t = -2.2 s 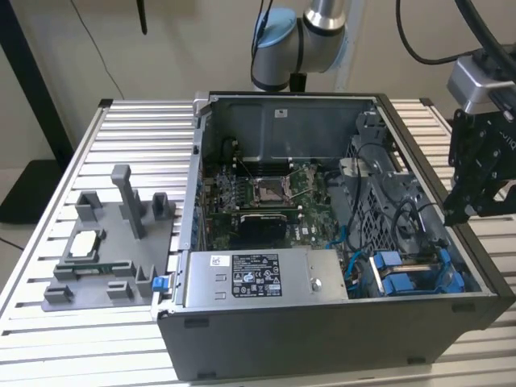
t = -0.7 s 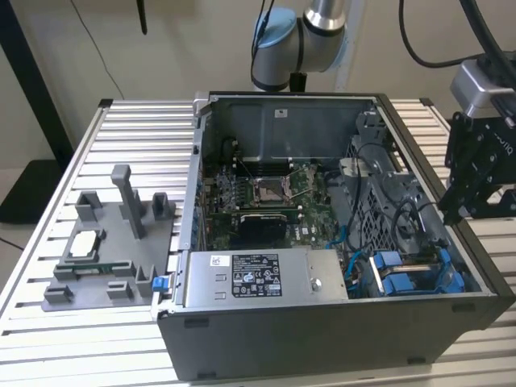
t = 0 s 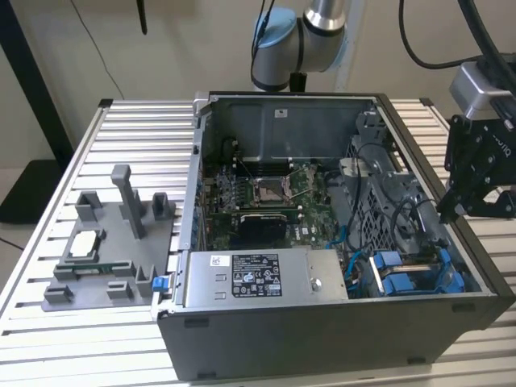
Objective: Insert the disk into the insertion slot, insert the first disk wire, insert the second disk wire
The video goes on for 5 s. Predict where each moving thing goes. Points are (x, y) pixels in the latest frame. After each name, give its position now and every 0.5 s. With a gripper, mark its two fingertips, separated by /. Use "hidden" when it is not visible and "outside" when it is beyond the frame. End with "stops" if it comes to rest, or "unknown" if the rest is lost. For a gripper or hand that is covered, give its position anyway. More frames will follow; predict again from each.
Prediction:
black disk cable: (411, 209) (409, 207) (407, 204) (404, 201) (402, 203) (399, 205) (397, 207) (395, 210) (395, 210) (395, 212) (394, 214)
black robot gripper: (442, 222)/(438, 214) (438, 221)/(435, 213) (435, 216)/(431, 209) (431, 210)/(427, 202) (422, 210)/(419, 203) (414, 211)/(411, 204) (406, 212)/(403, 205) (400, 214)/(397, 206) (400, 214)/(397, 206) (399, 218)/(396, 211) (398, 224)/(396, 216)

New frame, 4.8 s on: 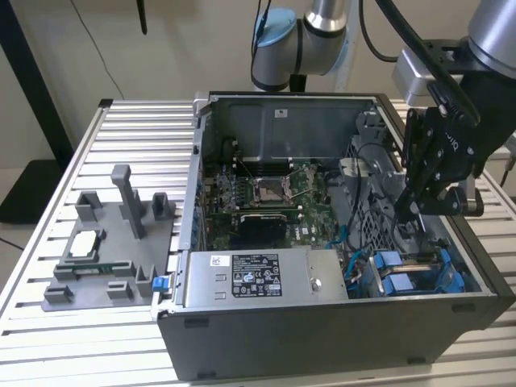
black robot gripper: (398, 221)/(396, 214) (398, 228)/(396, 221) (398, 236)/(396, 228) (399, 243)/(396, 235) (403, 246)/(400, 238) (406, 250)/(403, 242) (408, 256)/(406, 248) stops

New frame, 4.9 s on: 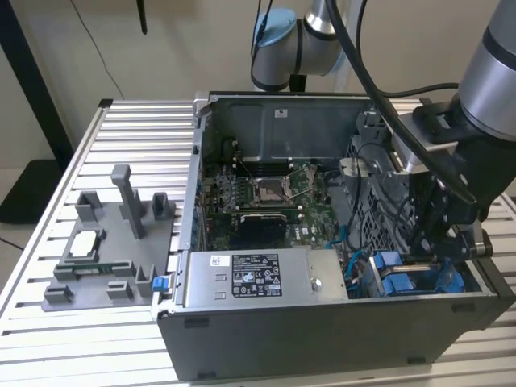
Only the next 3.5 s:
black robot gripper: (411, 255)/(409, 247) (411, 255)/(409, 247) (411, 255)/(409, 247) (412, 254)/(409, 246) (414, 250)/(411, 240) (417, 246)/(413, 234) (420, 242)/(415, 228) (422, 239)/(417, 223)

